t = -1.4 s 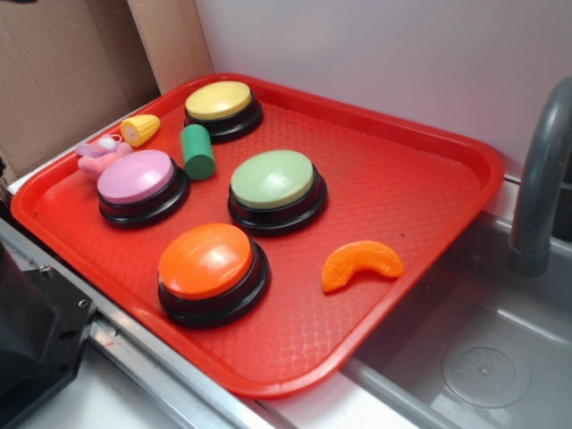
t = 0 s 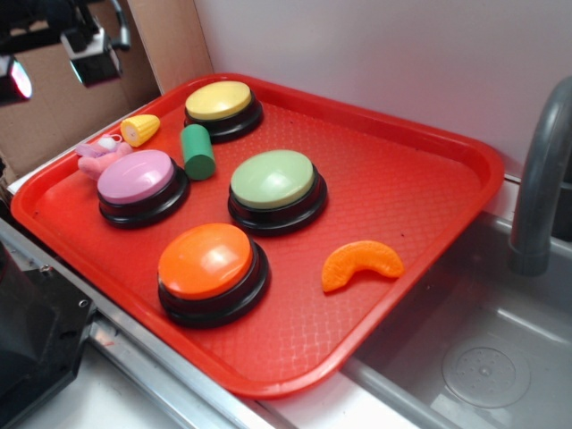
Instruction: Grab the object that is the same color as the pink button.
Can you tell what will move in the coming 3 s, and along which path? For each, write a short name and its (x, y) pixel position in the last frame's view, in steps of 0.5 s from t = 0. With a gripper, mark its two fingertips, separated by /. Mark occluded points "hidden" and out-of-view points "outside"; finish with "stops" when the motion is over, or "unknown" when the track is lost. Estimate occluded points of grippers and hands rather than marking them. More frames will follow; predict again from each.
pink plush bunny: (103, 158) (103, 158) (103, 158) (103, 158) (104, 157) (117, 95) (130, 32)
robot's right gripper: (28, 99)/(99, 80) (42, 143)/(103, 117) (69, 164)/(123, 138) (83, 178)/(133, 152) (94, 174)/(128, 158) (92, 105)/(130, 99) (137, 51)/(171, 52)

